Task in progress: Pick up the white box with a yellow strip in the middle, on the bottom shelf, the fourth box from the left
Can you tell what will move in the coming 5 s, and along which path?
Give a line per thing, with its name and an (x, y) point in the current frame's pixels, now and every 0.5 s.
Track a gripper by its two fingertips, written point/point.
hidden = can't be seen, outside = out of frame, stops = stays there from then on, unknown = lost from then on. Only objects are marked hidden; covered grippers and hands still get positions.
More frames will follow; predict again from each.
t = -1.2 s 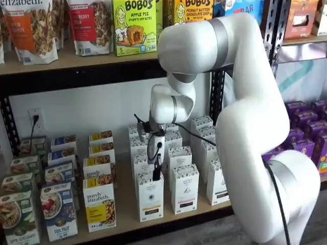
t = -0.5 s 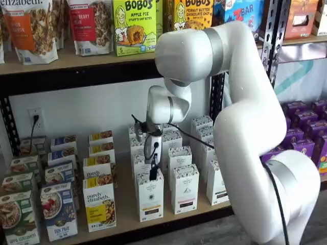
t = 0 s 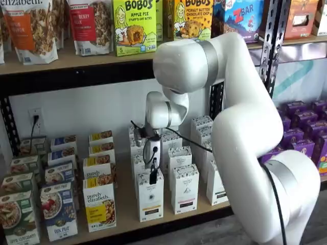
white box with yellow strip: (150, 196) (150, 196) (150, 196) (150, 196) (150, 196) (150, 196) (150, 196) (151, 196) (151, 197) (151, 199) (152, 203)
gripper: (153, 181)/(148, 167) (153, 183)/(148, 169) (153, 184)/(149, 171) (153, 187)/(149, 173) (154, 189)/(150, 175) (154, 188)/(151, 177) (153, 190)/(149, 179) (154, 190)/(151, 180) (154, 190)/(151, 181) (154, 191)/(152, 182) (154, 194)/(152, 186)

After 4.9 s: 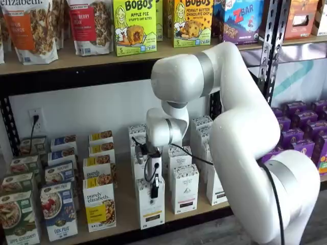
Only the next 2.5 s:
white box with yellow strip: (151, 203) (155, 206) (160, 209) (165, 208) (172, 203) (180, 198)
gripper: (154, 194)/(151, 185) (158, 197)/(155, 189) (163, 200)/(160, 191) (169, 199)/(166, 189) (177, 193)/(173, 184) (185, 187)/(181, 178)

